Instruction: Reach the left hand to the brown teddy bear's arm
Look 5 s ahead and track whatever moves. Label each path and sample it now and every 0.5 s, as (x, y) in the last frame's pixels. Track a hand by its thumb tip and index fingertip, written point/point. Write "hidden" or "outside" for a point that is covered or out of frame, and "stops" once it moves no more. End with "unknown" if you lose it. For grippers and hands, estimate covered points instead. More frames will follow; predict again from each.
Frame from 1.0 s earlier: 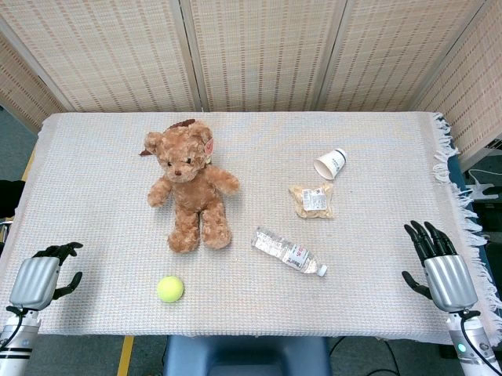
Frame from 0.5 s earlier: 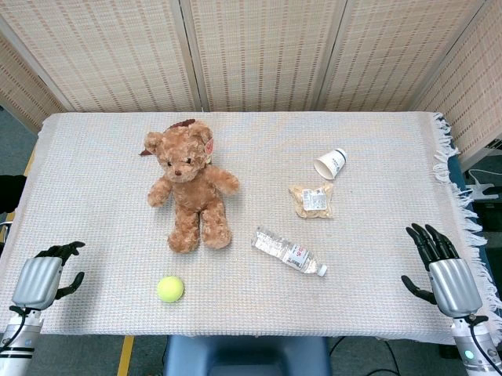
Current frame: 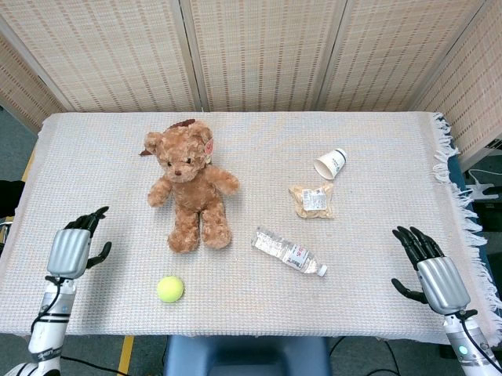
left robot hand: (110, 243)/(108, 208) (136, 225)/(132, 191) (149, 217)/(141, 186) (155, 211)/(146, 183) (165, 214)/(154, 187) (167, 211)/(156, 187) (163, 209)/(153, 190) (164, 208)/(156, 189) (164, 205)/(156, 186) (165, 209)/(156, 190) (166, 211)/(157, 192)
right robot hand: (393, 280)/(393, 230) (390, 283)/(389, 233) (389, 287)/(386, 236) (388, 288)/(386, 238) (389, 288)/(387, 237) (387, 288)/(385, 237) stops

